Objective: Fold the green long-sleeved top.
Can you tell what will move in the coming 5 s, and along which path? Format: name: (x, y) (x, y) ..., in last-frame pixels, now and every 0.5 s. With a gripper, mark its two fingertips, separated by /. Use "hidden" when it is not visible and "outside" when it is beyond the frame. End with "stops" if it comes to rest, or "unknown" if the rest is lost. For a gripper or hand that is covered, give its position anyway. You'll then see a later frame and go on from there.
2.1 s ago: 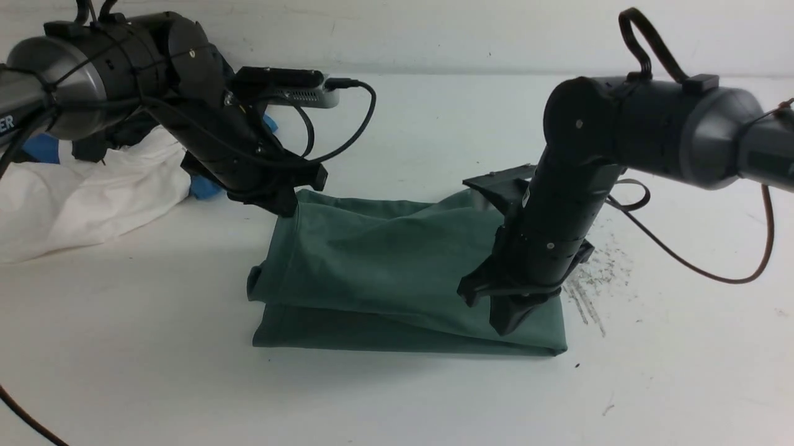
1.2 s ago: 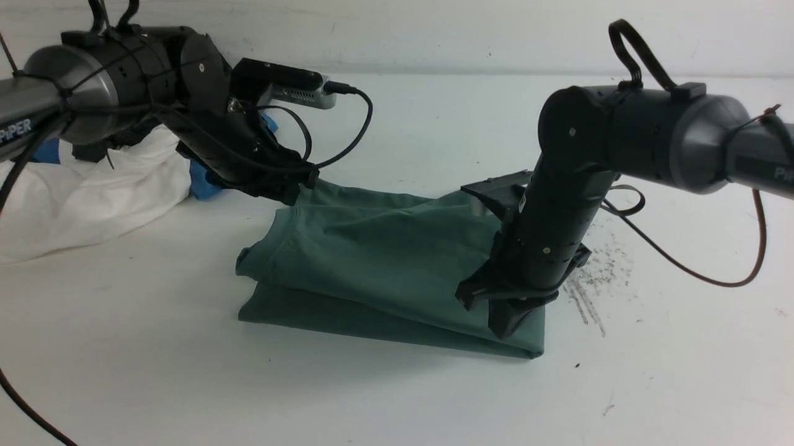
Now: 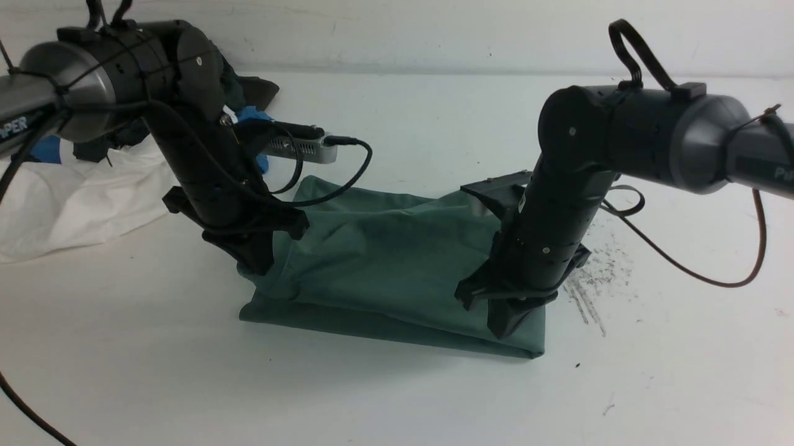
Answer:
green long-sleeved top: (397, 269) (392, 269) (390, 269) (388, 270) (384, 270) (379, 268) (378, 268) (378, 268) (396, 270) (429, 281) (429, 281)
robot's left gripper: (261, 269)/(261, 269) (237, 259)/(237, 259) (216, 266)/(218, 267) (221, 215)/(247, 220) (276, 258)/(276, 258) (259, 243)/(259, 243) (222, 156)/(222, 156) (168, 290)/(168, 290) (81, 385)/(81, 385) outside outside
robot's right gripper: (496, 330)/(497, 330) (496, 329)/(496, 329) (496, 346)/(496, 346) (518, 244)/(518, 244) (501, 221)/(501, 221) (503, 240)/(503, 240) (437, 217)/(437, 217) (436, 285)/(436, 285) (452, 288)/(453, 288) (492, 300)/(492, 300) (586, 175)/(586, 175)

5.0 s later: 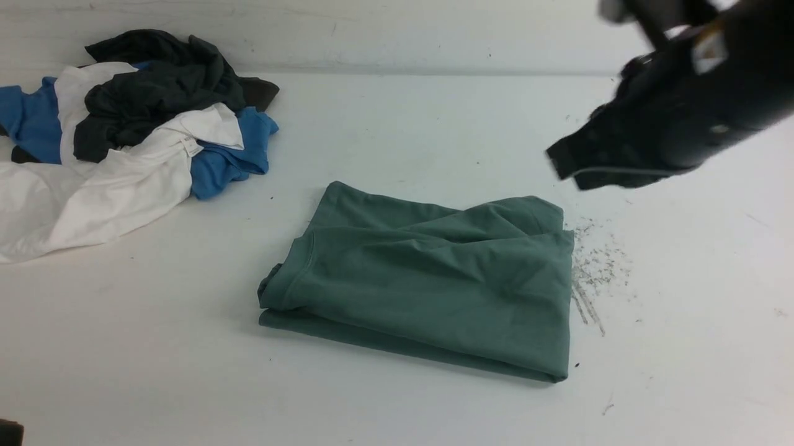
robot's left gripper: outside (3, 353)/(3, 353) (24, 319)/(24, 319) (81, 398)/(81, 398) (72, 400)/(72, 400) outside (19, 444)/(19, 444) stops
robot's right gripper: (586, 175)/(586, 175) outside outside outside outside outside outside outside outside outside outside

